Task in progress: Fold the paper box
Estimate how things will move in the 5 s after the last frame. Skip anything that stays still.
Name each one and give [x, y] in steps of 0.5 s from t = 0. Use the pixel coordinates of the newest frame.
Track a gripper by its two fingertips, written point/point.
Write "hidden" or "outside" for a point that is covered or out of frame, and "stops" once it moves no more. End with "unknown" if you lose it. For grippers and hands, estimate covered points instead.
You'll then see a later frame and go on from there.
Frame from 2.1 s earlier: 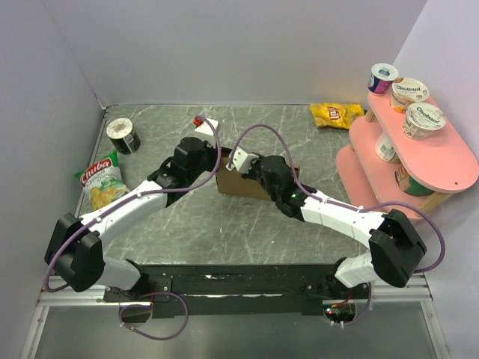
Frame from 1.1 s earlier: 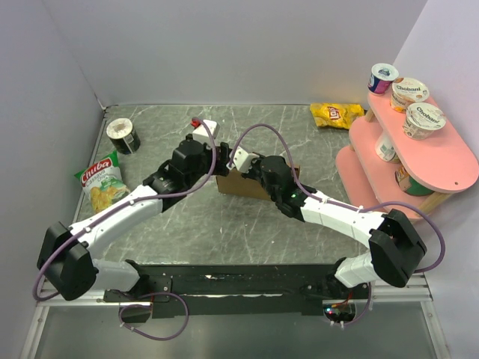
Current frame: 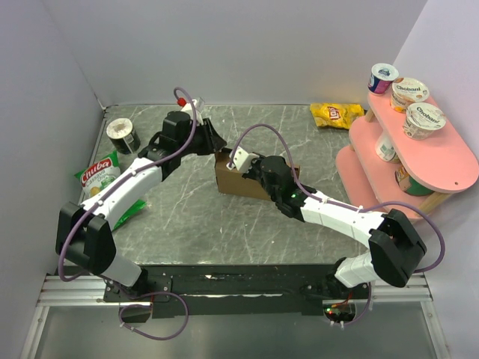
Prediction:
brown cardboard box: [257, 177] [256, 177] [256, 177] [256, 177] [255, 177] [255, 177] [253, 184] [249, 198] [248, 205] [248, 207] [251, 196]
robot's left gripper: [220, 143]/[225, 143] [219, 145]/[223, 145] [219, 146]/[221, 146] [206, 151]/[225, 146] [185, 138]/[207, 140] [208, 155]/[226, 163] [205, 148]/[226, 155] [193, 154]/[216, 159] [233, 191]/[252, 198] [233, 191]/[252, 197] [211, 167]/[233, 172]
robot's right gripper: [256, 155]/[256, 155] [256, 155]/[256, 155] [256, 155]/[256, 155] [255, 157]/[255, 157] [256, 156]/[256, 156] [258, 155]/[258, 154] [256, 156]/[256, 156] [262, 177]/[262, 177] [262, 187]/[262, 187] [263, 192]/[263, 192] [267, 170]/[267, 170]

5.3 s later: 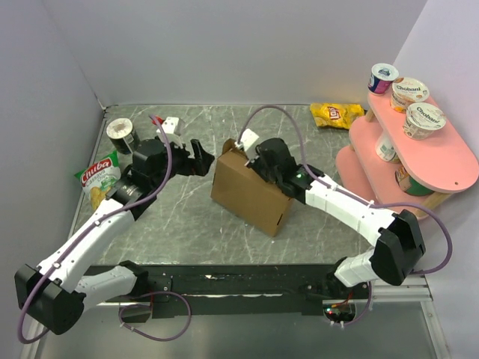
brown cardboard box: [252, 189] [248, 193] [246, 195] [246, 195] [247, 195] [247, 195] [248, 197] [248, 199] [248, 202] [248, 204] [248, 206]
robot's left gripper: [190, 152]/[213, 156] [192, 157]/[215, 161] [192, 154]/[215, 158] [194, 155]/[217, 160] [199, 154]/[219, 162] [205, 160]/[218, 167] [216, 163]/[217, 164] [221, 164]/[221, 164] stops
robot's right gripper: [261, 163]/[261, 163] [250, 171]/[254, 165] [246, 175]/[261, 159] [247, 176]/[267, 156] [267, 167]/[286, 157] [260, 171]/[278, 167] [254, 176]/[272, 173] [259, 181]/[279, 181] [263, 184]/[285, 188] [266, 186]/[290, 193] [256, 186]/[283, 186]

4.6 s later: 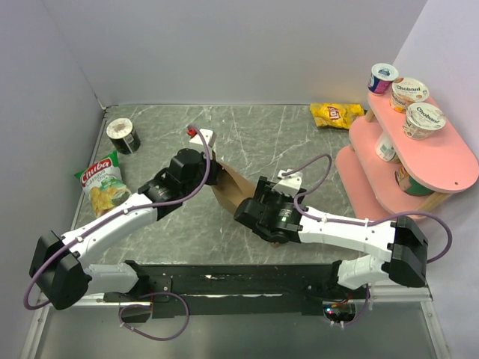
brown cardboard box: [248, 204] [249, 206] [253, 203] [254, 201] [257, 198] [258, 196] [258, 196] stops
robot's left gripper: [219, 166]/[219, 166] [220, 166]/[220, 166] [223, 163]/[223, 163] [223, 163]/[223, 163] [221, 164]/[225, 165] [205, 165]/[229, 173] [202, 144]/[226, 144] [221, 150]/[242, 149] [229, 149]/[243, 148] [233, 150]/[240, 149] [229, 151]/[236, 151]
robot's right gripper: [267, 185]/[291, 192] [256, 187]/[283, 186] [261, 193]/[286, 185] [263, 198]/[286, 185] [266, 190]/[274, 186] [271, 184]/[276, 181] [273, 182]/[275, 180] [271, 182]/[273, 181] stops

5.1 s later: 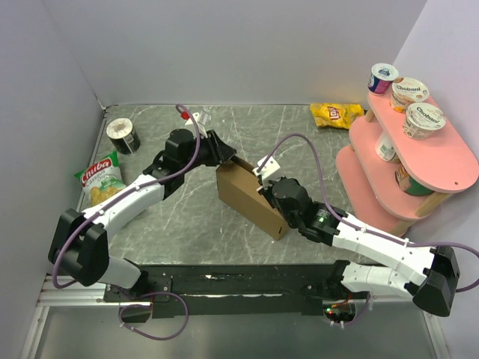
robot's left gripper: [229, 152]/[235, 152] [226, 154]/[232, 153] [225, 155]/[231, 154] [222, 157]/[228, 157] [220, 160]/[225, 160] [220, 161]/[225, 161] [215, 161]/[219, 160] [215, 161]/[219, 161] [220, 164]/[225, 163] [220, 164]/[224, 163] [208, 167]/[224, 165]
robot's right gripper: [269, 181]/[270, 181] [267, 183]/[268, 183] [267, 184]/[267, 184] [267, 184]/[267, 184] [264, 186]/[265, 185] [257, 200]/[276, 186] [259, 193]/[280, 181] [275, 180]/[297, 177] [274, 194]/[296, 195] [274, 198]/[296, 203] [275, 200]/[296, 206]

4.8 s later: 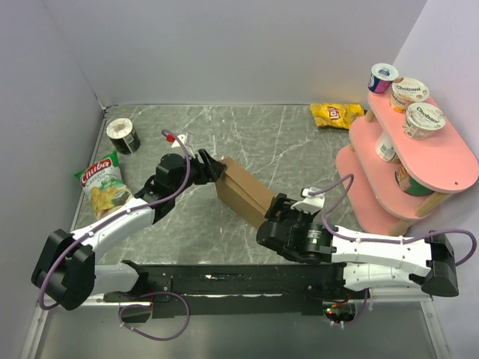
robot's left gripper: [211, 167]/[225, 166] [205, 165]/[224, 165] [205, 151]/[224, 154] [217, 155]/[224, 156] [223, 157]/[224, 157] [222, 160]/[222, 160] [221, 163]/[221, 163] stops
robot's right gripper: [275, 199]/[296, 205] [274, 200]/[296, 206] [274, 201]/[296, 206] [274, 201]/[296, 206] [274, 201]/[296, 206] [274, 201]/[297, 206] [274, 201]/[297, 207] [274, 202]/[300, 207] [275, 208]/[301, 208] [280, 214]/[302, 214] [277, 220]/[290, 220]

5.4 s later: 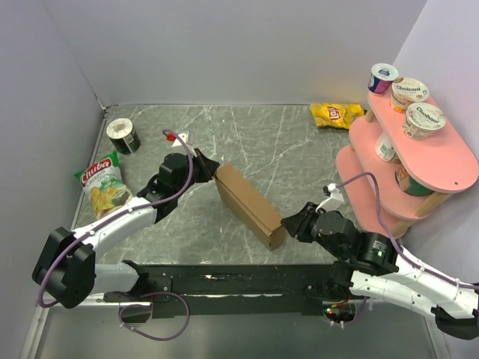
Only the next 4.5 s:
brown cardboard box: [251, 206] [251, 206] [251, 204] [251, 203] [252, 218] [258, 253] [249, 257] [249, 257] [252, 257] [254, 257]
robot's left gripper: [218, 166]/[218, 166] [219, 165]/[219, 165] [221, 162]/[222, 162] [221, 161]/[221, 161] [221, 164]/[221, 164] [217, 208]/[217, 208] [197, 197]/[219, 198] [191, 207]/[211, 204] [206, 245]/[219, 245] [218, 229]/[231, 227]
robot's right gripper: [282, 221]/[285, 222] [284, 220]/[287, 220] [284, 218]/[287, 218] [282, 218]/[285, 218] [276, 223]/[302, 223] [275, 231]/[297, 229] [259, 252]/[282, 241] [255, 239]/[276, 231] [253, 240]/[272, 234] [258, 242]/[277, 239]

